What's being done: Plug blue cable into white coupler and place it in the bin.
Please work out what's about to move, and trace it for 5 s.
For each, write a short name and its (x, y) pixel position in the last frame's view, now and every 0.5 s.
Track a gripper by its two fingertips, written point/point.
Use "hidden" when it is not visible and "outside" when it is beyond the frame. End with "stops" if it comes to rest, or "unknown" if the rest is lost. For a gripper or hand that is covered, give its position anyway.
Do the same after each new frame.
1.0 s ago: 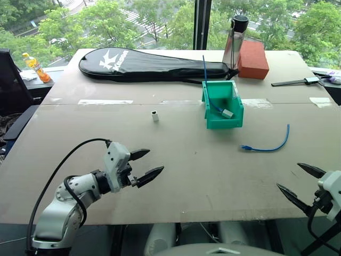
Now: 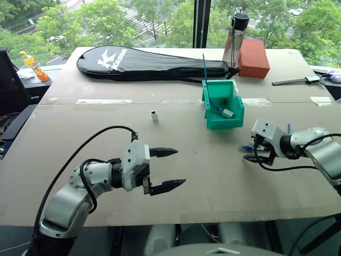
blue network cable: (271, 145) (264, 147) (241, 150) (233, 149) (234, 148) (234, 148) (244, 135) (265, 100) (266, 101) (272, 98) (268, 99)
left gripper: (178, 151)/(186, 180) (175, 151)/(183, 179) (171, 148)/(180, 175) (179, 141)/(187, 166) (199, 140)/(203, 160) (209, 149)/(210, 159) (217, 138)/(218, 143) (229, 113)/(231, 119) (229, 113)/(232, 120) (206, 97)/(216, 113) (149, 98)/(162, 111)
right gripper: (250, 139)/(243, 157) (237, 146)/(234, 154) (214, 145)/(213, 157) (222, 141)/(217, 167) (252, 150)/(240, 178) (269, 153)/(251, 179) (256, 140)/(238, 153) (233, 114)/(231, 117) (233, 111)/(231, 114) (234, 105)/(232, 108) (233, 106)/(231, 109)

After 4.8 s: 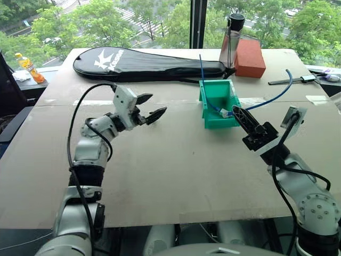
blue network cable: (270, 98) (265, 101) (271, 105) (269, 98) (237, 95) (205, 102) (193, 109) (191, 111) (189, 114) (186, 106) (194, 80)
white coupler: hidden (155, 116) (156, 117) (187, 129) (207, 141) (206, 143) (205, 143) (205, 143) (204, 143) (205, 135) (216, 114)
left gripper: (153, 94)/(167, 107) (144, 103)/(156, 117) (155, 112)/(160, 119) (191, 127)/(193, 132) (211, 138)/(212, 145) (209, 140)/(211, 147) (208, 140)/(210, 148) (208, 140)/(209, 148) (207, 141)/(209, 148) (208, 134)/(210, 140) (219, 113)/(221, 117)
right gripper: (234, 105)/(232, 108) (232, 108)/(230, 111) (235, 112)/(233, 115) (236, 117)/(233, 120) (221, 125)/(219, 129) (207, 132)/(207, 136) (202, 135)/(202, 139) (201, 135)/(202, 140) (201, 136)/(201, 141) (214, 123)/(208, 136) (262, 116)/(241, 135)

